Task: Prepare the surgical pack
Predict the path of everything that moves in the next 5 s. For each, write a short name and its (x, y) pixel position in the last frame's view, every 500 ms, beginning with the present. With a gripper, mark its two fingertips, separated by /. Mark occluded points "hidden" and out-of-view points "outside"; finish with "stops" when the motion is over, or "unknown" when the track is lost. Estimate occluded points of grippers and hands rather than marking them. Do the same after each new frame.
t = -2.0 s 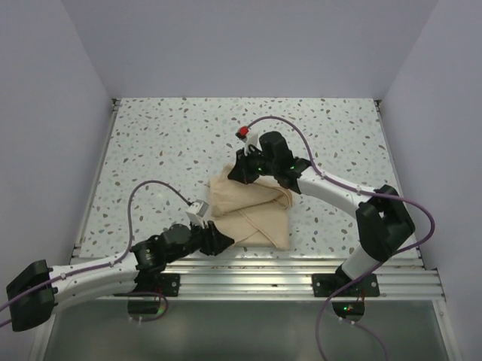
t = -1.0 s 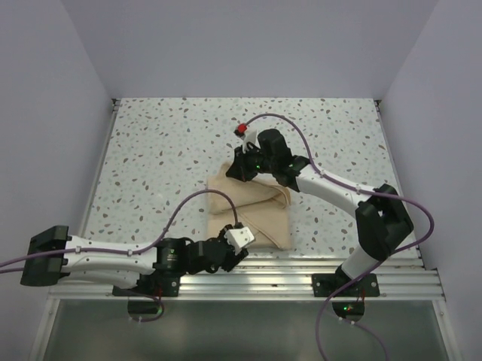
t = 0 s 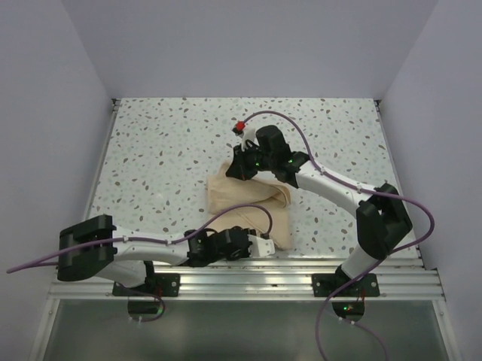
beige folded cloth wrap: (249, 211) (249, 204) (246, 192) (247, 186) (250, 181) (254, 178) (254, 177) (255, 170) stops
robot's left gripper: (248, 237)/(249, 244) (253, 231)/(253, 233) (250, 212)/(251, 214) (251, 204)/(251, 207) (253, 197)/(253, 199) (255, 192)/(255, 194) stops
robot's right gripper: (228, 173)/(228, 173) (229, 174)/(229, 174) (238, 181)/(238, 181) (245, 174)/(245, 174) (247, 171)/(247, 171) (252, 169)/(252, 169) (252, 162)/(252, 162) (248, 141)/(248, 141) (248, 136)/(248, 136) (250, 139)/(250, 139) (248, 146)/(248, 145)

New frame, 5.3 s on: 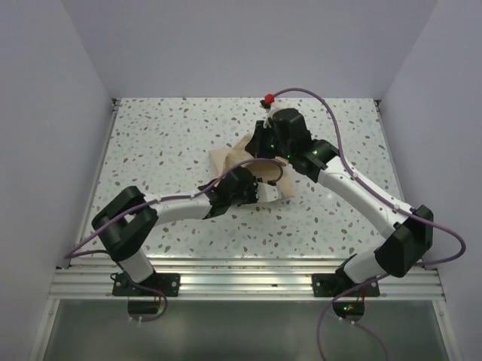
beige folded cloth wrap: (252, 171) (252, 172) (252, 174) (253, 175) (255, 185) (256, 189) (257, 191) stops
robot's left gripper: (252, 185)/(253, 190) (255, 180)/(257, 188) (241, 172)/(248, 183) (226, 162)/(233, 169) (231, 137)/(239, 142) (232, 144)/(240, 150) (197, 127)/(224, 131) (203, 147)/(226, 143) (214, 168)/(230, 165) (215, 182)/(227, 180) (213, 190)/(228, 187)
robot's right gripper: (247, 147)/(247, 147) (247, 148)/(247, 148) (248, 162)/(248, 161) (254, 185)/(254, 185) (254, 215)/(254, 215) (246, 226)/(254, 222) (248, 191)/(265, 185) (296, 147)/(315, 156) (292, 168)/(306, 177) (290, 178)/(301, 185) (290, 185)/(298, 191)

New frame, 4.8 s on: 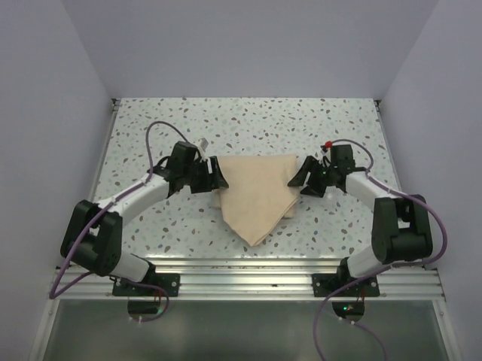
beige folded cloth wrap: (258, 193) (258, 193) (257, 193) (257, 193) (255, 190) (250, 195) stops
robot's left gripper: (212, 189)/(227, 185) (215, 192)/(228, 190) (217, 196)/(225, 194) (220, 195)/(226, 194) (224, 184)/(224, 184) (217, 181)/(217, 181) (213, 195)/(213, 195) (211, 197)/(211, 197) stops
robot's right gripper: (289, 184)/(300, 191) (292, 187)/(293, 188) (293, 186)/(293, 186) (293, 186)/(293, 186) (290, 184)/(290, 184) (283, 197)/(283, 197) (282, 206)/(283, 206) (281, 204)/(293, 210) (282, 205)/(287, 206) (285, 181)/(289, 182) (286, 174)/(305, 180)

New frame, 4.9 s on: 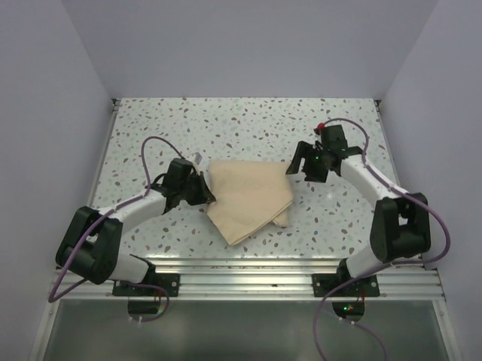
beige folded cloth wrap: (249, 197) (247, 199) (245, 200) (246, 194) (246, 189) (246, 185) (246, 185) (246, 185) (245, 182) (243, 181) (242, 179)
robot's left gripper: (214, 199)/(214, 199) (212, 200)/(212, 200) (211, 203)/(211, 203) (203, 199)/(212, 198) (196, 183)/(211, 181) (204, 153)/(219, 154) (211, 151)/(226, 152) (213, 154)/(229, 155) (212, 162)/(227, 163) (211, 189)/(224, 187) (233, 240)/(234, 239)
robot's right gripper: (287, 172)/(304, 179) (275, 195)/(295, 199) (273, 202)/(284, 203) (273, 192)/(278, 192) (267, 172)/(279, 171) (269, 158)/(291, 160) (276, 191)/(296, 204) (257, 200)/(272, 212) (263, 207)/(264, 208) (265, 199)/(265, 199) (266, 192)/(266, 192)

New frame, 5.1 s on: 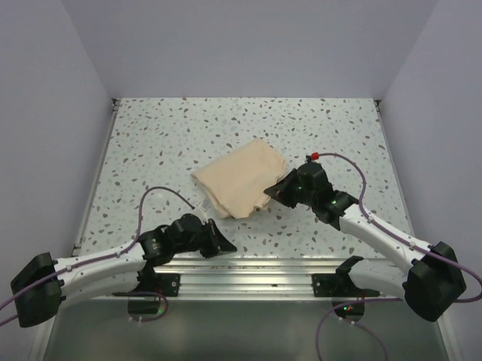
beige folded cloth wrap: (242, 179) (242, 178) (242, 180) (254, 182) (259, 180) (259, 177) (258, 174) (258, 176) (258, 174) stops
robot's left gripper: (235, 248)/(235, 248) (242, 239)/(242, 239) (249, 219)/(249, 219) (248, 202)/(248, 202) (250, 194)/(250, 194) (258, 192)/(258, 192) (261, 190)/(261, 190) (262, 190)/(262, 190) (262, 190)/(262, 190) (257, 196)/(257, 196) (230, 217)/(230, 217)
robot's right gripper: (266, 191)/(266, 191) (264, 189)/(264, 189) (268, 199)/(268, 199) (274, 217)/(274, 217) (271, 218)/(271, 218) (257, 200)/(257, 200) (253, 204)/(253, 204) (257, 209)/(257, 209) (257, 197)/(257, 197) (257, 186)/(257, 186) (259, 194)/(259, 194)

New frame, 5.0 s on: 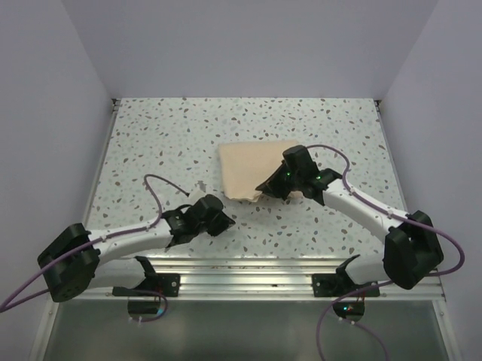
beige folded cloth wrap: (260, 171) (261, 179) (261, 184) (261, 186) (261, 186) (261, 186) (261, 184) (261, 183) (260, 181) (259, 182) (259, 185)
robot's left gripper: (233, 221)/(233, 221) (223, 171)/(228, 170) (242, 164)/(251, 171) (265, 184)/(269, 194) (262, 192)/(266, 204) (262, 193)/(265, 201) (266, 197)/(266, 198) (270, 191)/(271, 192) (272, 176)/(272, 177) (267, 191)/(268, 191) (267, 189)/(272, 195)
robot's right gripper: (258, 189)/(258, 189) (259, 219)/(259, 219) (261, 224)/(261, 224) (261, 224)/(261, 224) (261, 224)/(261, 224) (261, 224)/(261, 224) (263, 222)/(263, 222) (275, 216)/(284, 223) (270, 196)/(273, 197) (289, 191)/(292, 193) (299, 196)/(302, 198)

